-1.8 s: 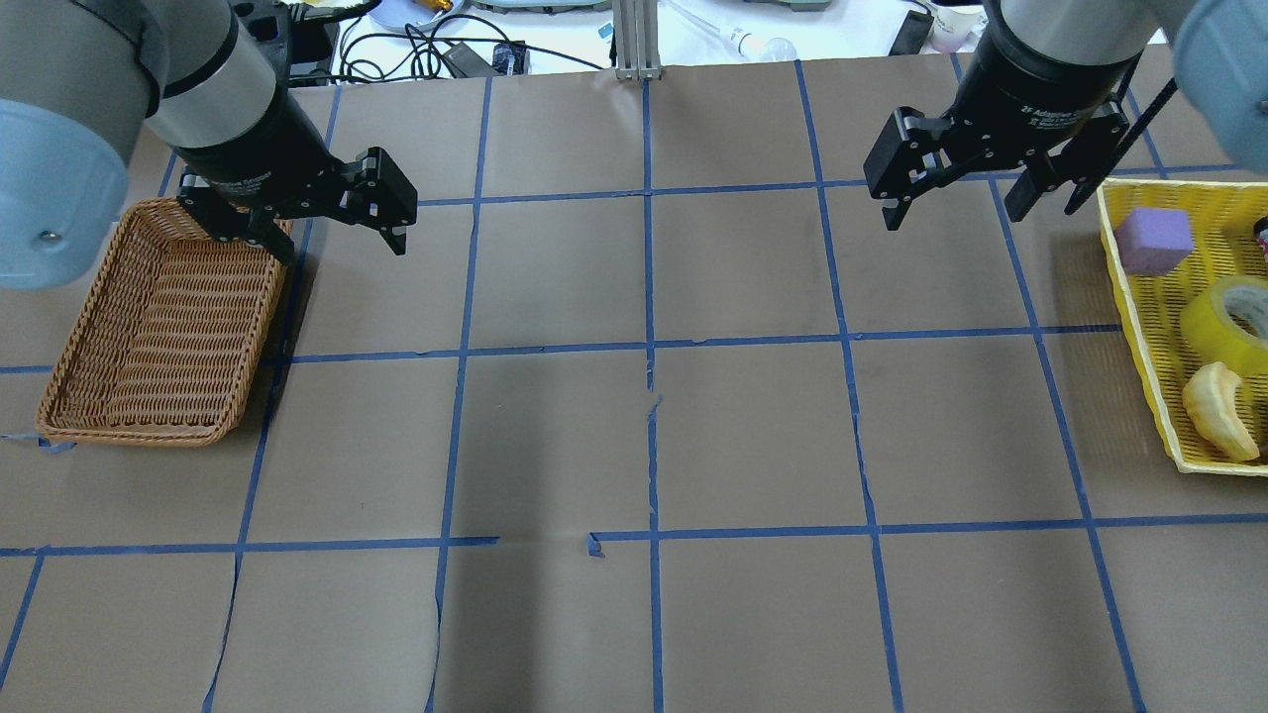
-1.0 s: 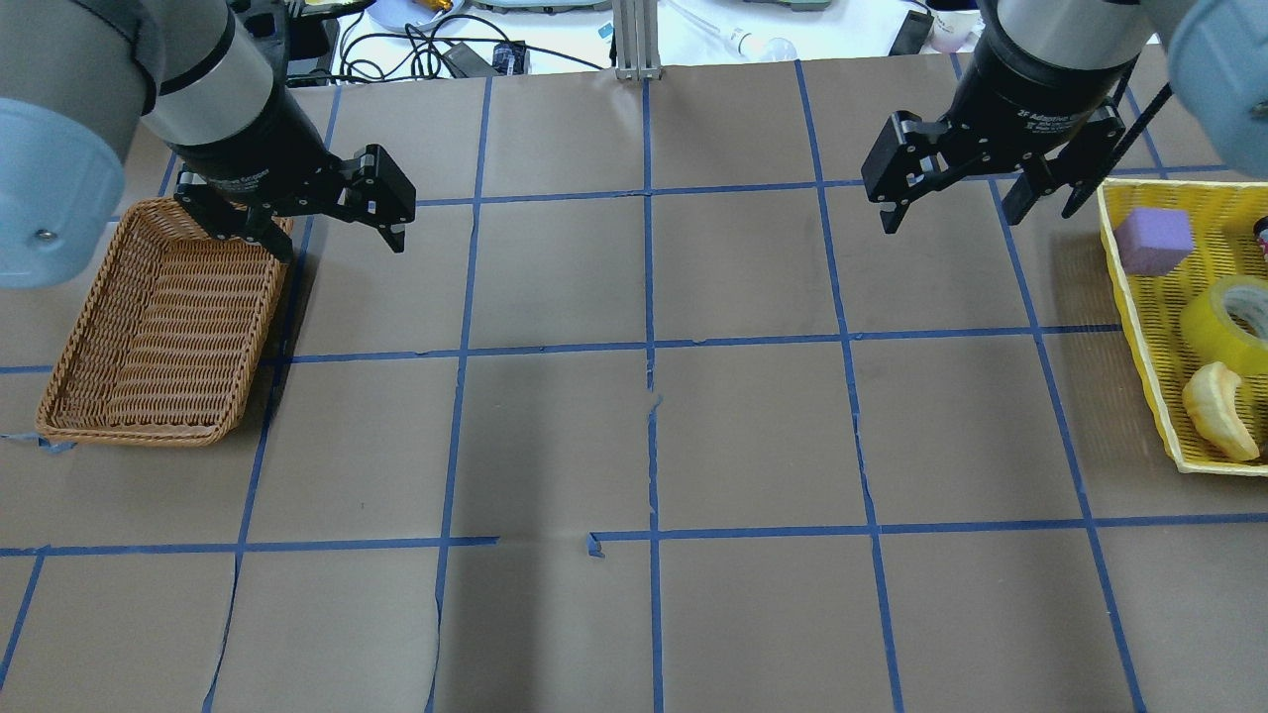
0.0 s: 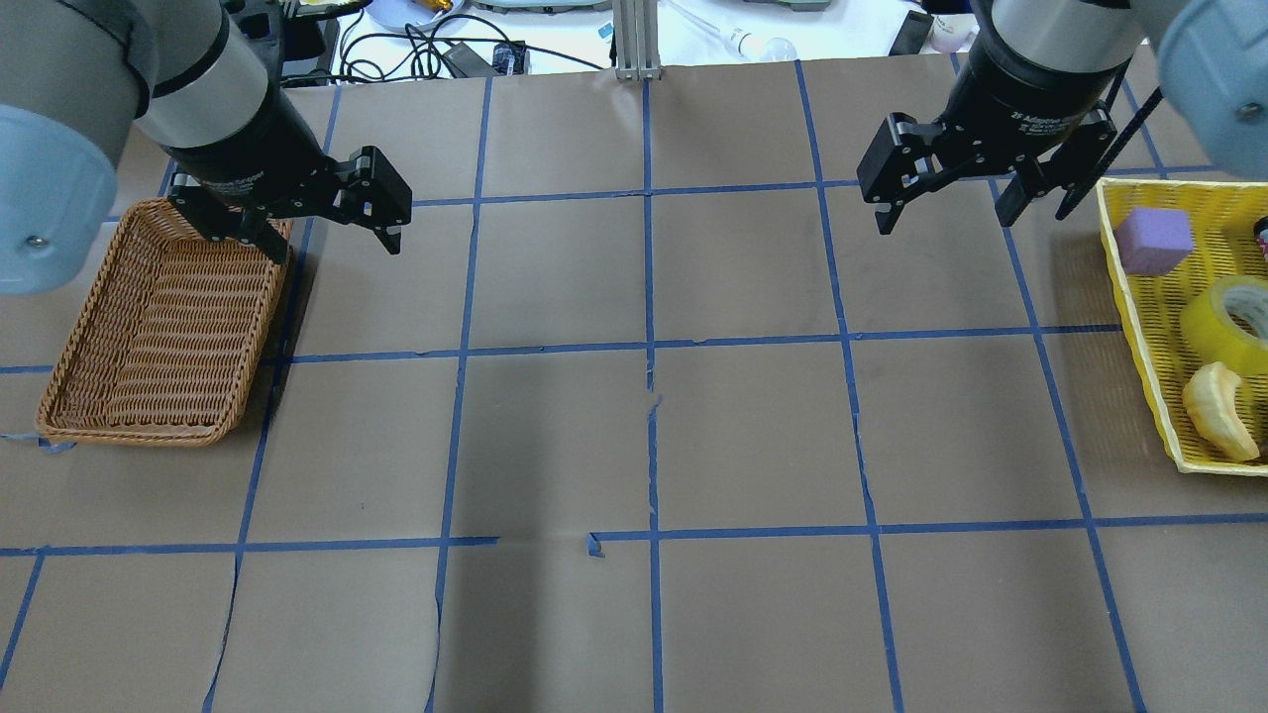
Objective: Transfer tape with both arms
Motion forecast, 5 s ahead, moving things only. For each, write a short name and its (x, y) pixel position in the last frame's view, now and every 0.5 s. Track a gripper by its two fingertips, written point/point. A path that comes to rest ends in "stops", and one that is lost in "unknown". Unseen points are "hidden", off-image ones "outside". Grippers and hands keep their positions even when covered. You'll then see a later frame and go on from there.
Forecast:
yellow tape roll: (1232, 325) (1232, 325) (1232, 325) (1232, 325) (1232, 325) (1232, 325) (1234, 321) (1239, 312) (1244, 303) (1147, 295) (978, 289)
robot's right gripper: (886, 224)/(997, 218) (886, 224)/(997, 218) (887, 226)/(997, 220) (985, 216)/(1088, 209) (1184, 245)/(1261, 229) (1207, 296)/outside (1204, 319)/(1263, 301) (1207, 326)/(1245, 316) (1224, 316)/(1238, 312) (1200, 272)/(1217, 269) (968, 233)/(988, 231)

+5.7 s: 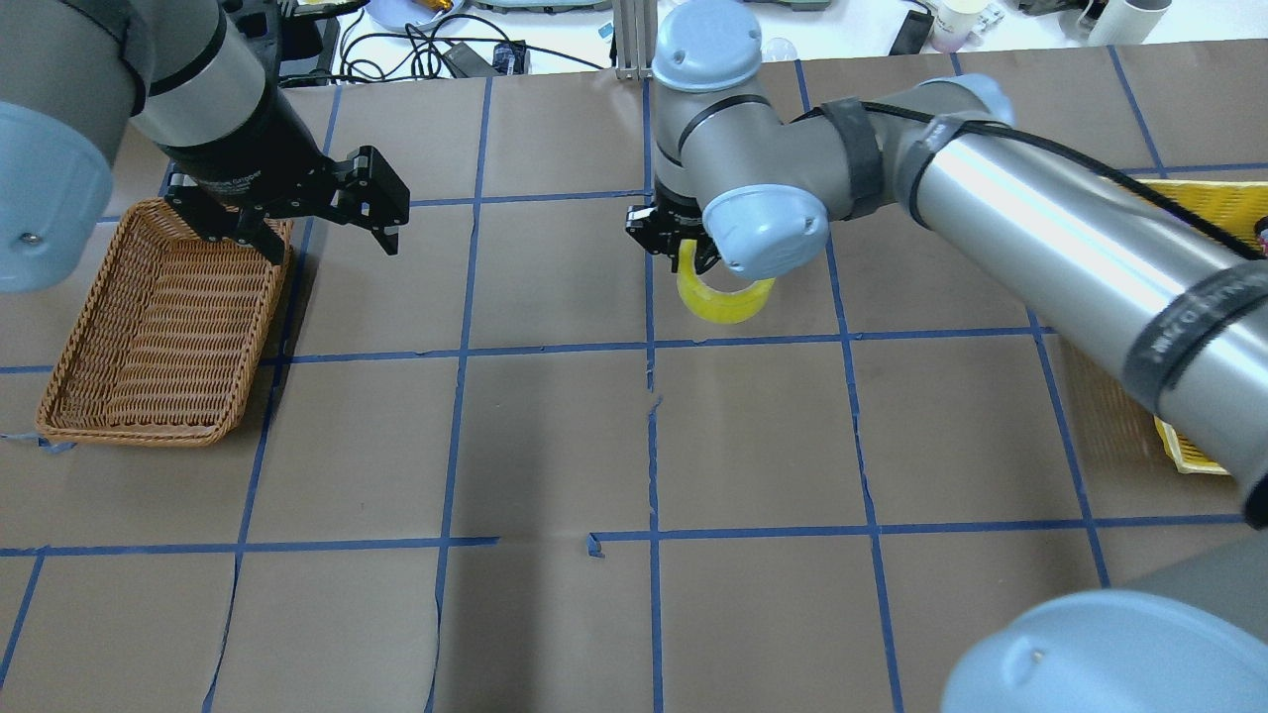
yellow tape roll: (725, 279) (686, 293) (647, 306) (638, 309) (638, 309) (638, 309) (638, 309) (637, 304) (616, 283) (477, 258) (251, 281)
robot's left gripper: (286, 255)/(390, 245) (284, 256)/(389, 246) (285, 256)/(389, 246) (286, 257)/(390, 247) (331, 265)/(427, 245) (483, 287)/(557, 249) (565, 319)/(623, 281) (587, 342)/(626, 318) (585, 298)/(599, 291) (426, 261)/(443, 259) (200, 266)/(216, 270)
robot's right gripper: (680, 264)/(697, 265) (618, 286)/(634, 287) (597, 296)/(617, 299) (605, 257)/(672, 262) (789, 218)/(876, 218) (860, 256)/(957, 250) (866, 252)/(965, 245) (873, 260)/(974, 253) stops

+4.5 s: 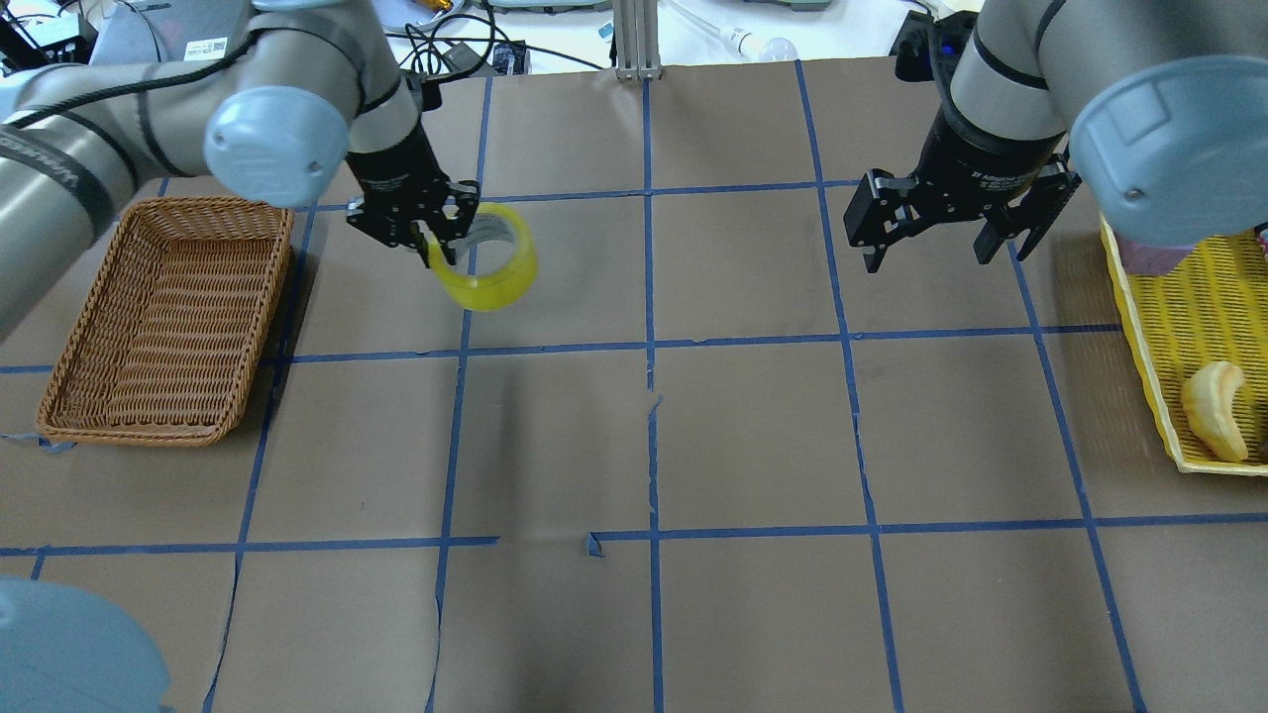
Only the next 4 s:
yellow tape roll: (483, 257) (257, 280) (205, 310) (182, 335) stops
robot's left gripper: (432, 262)/(449, 259) (206, 266)/(222, 269) (129, 285)/(143, 291) (133, 316)/(155, 323) (116, 280)/(177, 299) (191, 222)/(274, 234) (319, 221)/(417, 225) (342, 229)/(443, 233) (339, 231)/(441, 235)

